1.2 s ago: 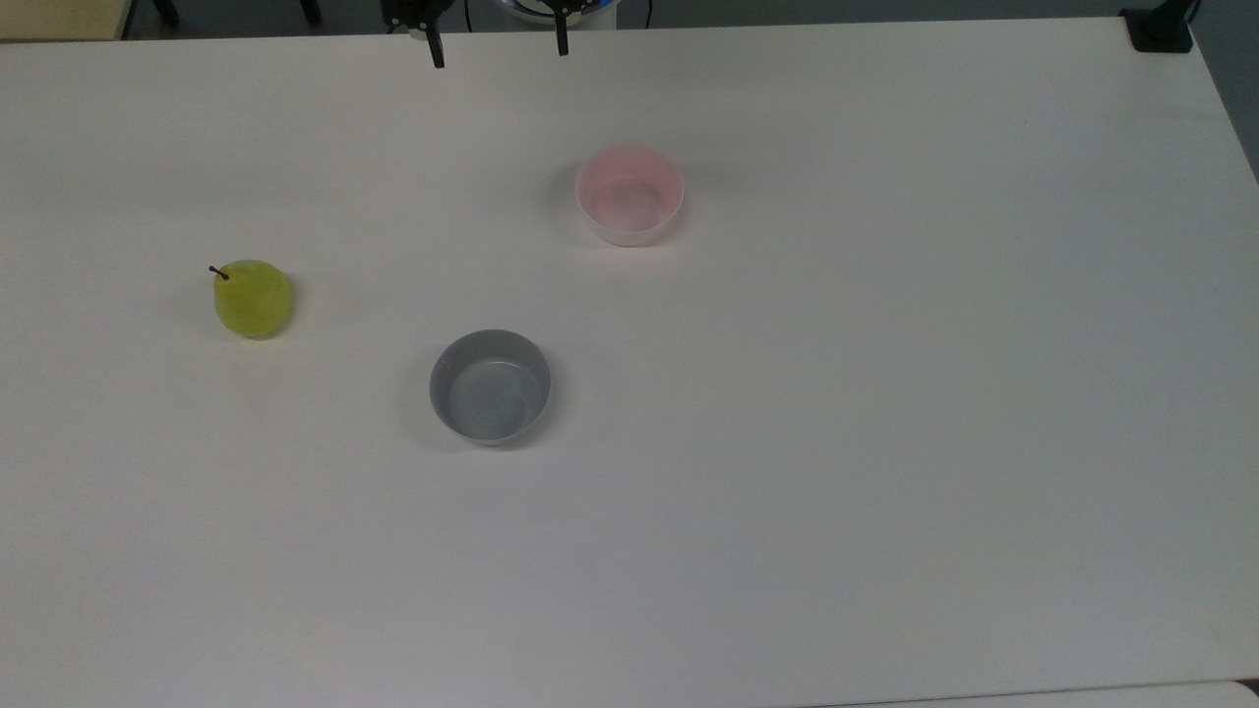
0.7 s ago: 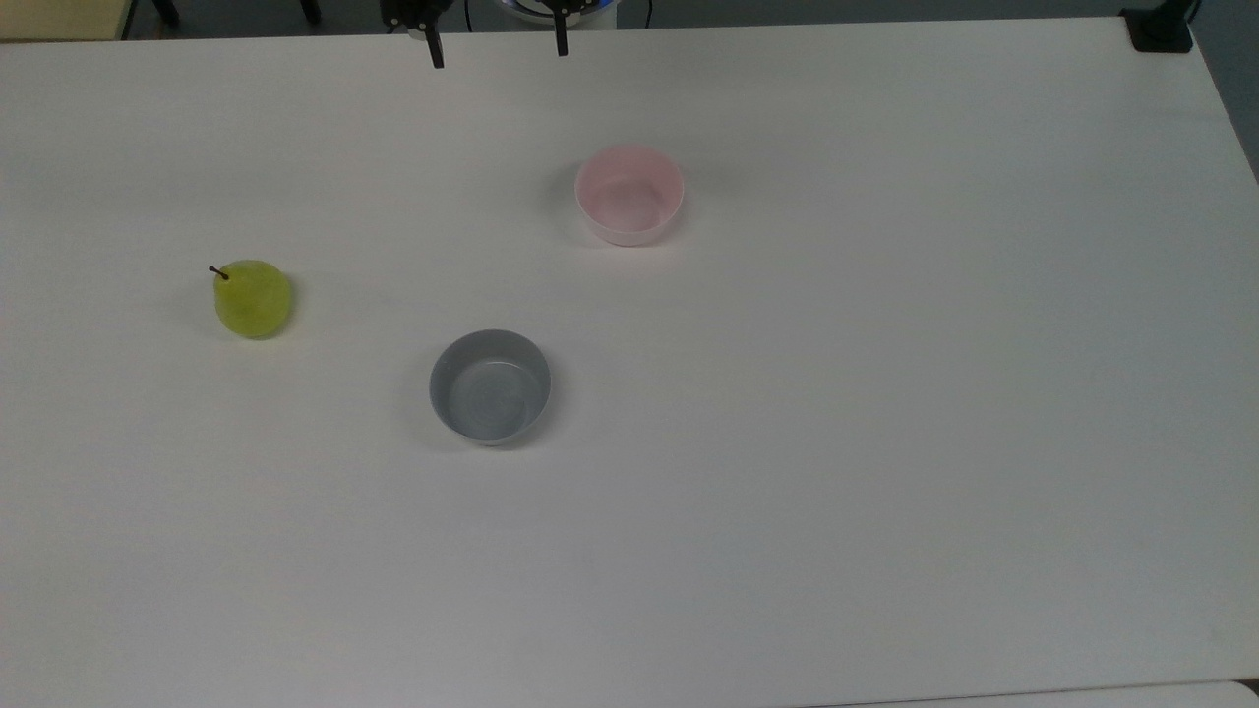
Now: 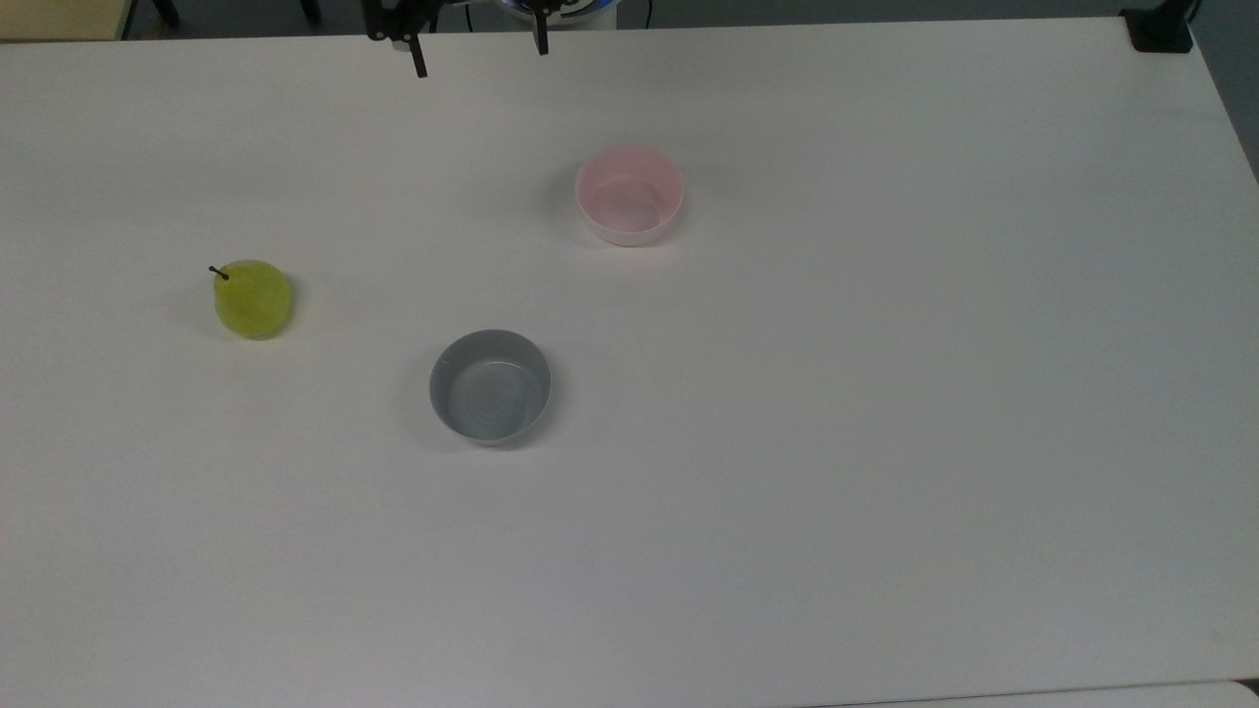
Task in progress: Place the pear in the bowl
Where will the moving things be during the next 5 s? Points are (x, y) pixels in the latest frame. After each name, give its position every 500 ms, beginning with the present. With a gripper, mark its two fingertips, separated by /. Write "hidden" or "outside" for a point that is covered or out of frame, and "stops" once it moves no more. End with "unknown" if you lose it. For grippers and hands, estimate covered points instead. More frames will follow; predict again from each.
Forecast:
green pear: (254, 299) (254, 299) (254, 299) (254, 299) (254, 299) (254, 299) (258, 300) (268, 290) (259, 222) (274, 104) (340, 34)
black two-finger gripper: (421, 77)/(543, 53) (307, 49)/(431, 30) (191, 64)/(312, 43) (148, 174)/(260, 161) (158, 252)/(262, 243) (179, 287)/(278, 279) (206, 302)/(284, 295) (226, 297)/(292, 289) (217, 229)/(289, 220) (228, 110)/(308, 99) (293, 37)/(378, 29)

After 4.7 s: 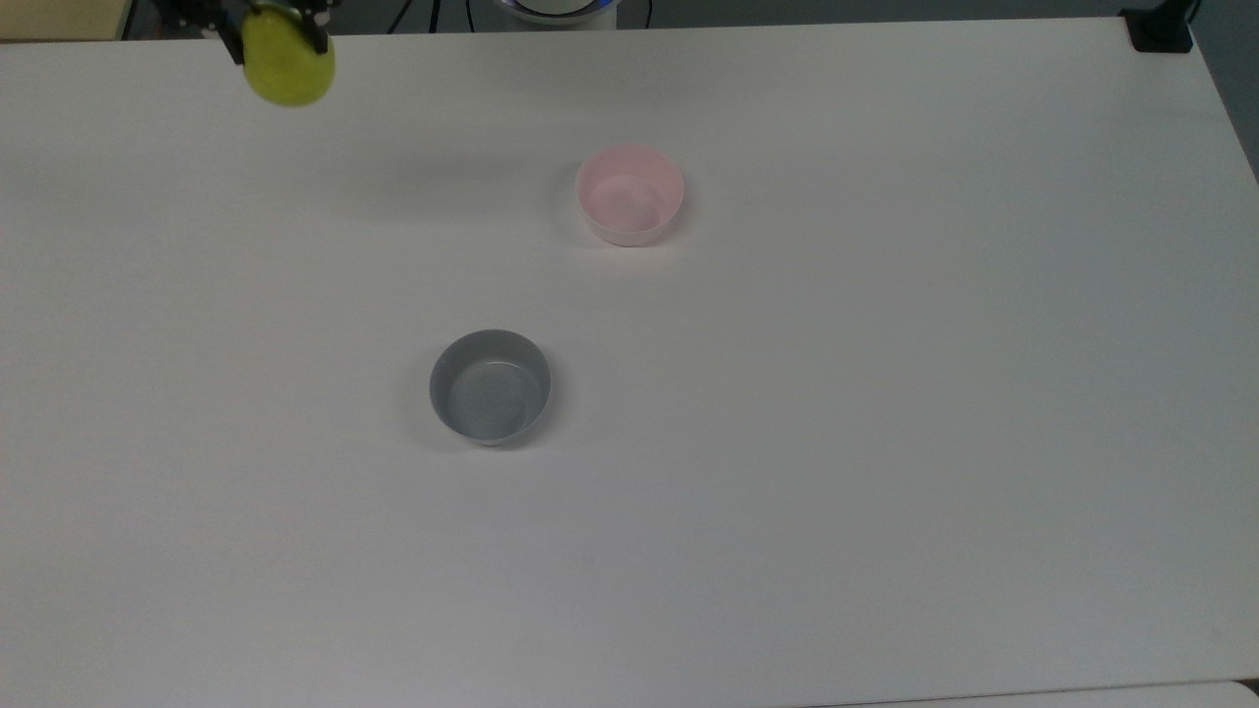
green pear: (287, 57) (370, 21) (479, 39) (598, 96) (639, 143) (631, 178) (626, 185) stops
black two-finger gripper: (240, 63)/(323, 51) (324, 23)/(409, 17) (439, 46)/(518, 31) (566, 112)/(631, 85) (611, 157)/(669, 133) (603, 190)/(660, 170) (595, 198)/(659, 179) (557, 173)/(642, 151) (502, 119)/(607, 98) (410, 45)/(530, 29) (334, 31)/(461, 22)

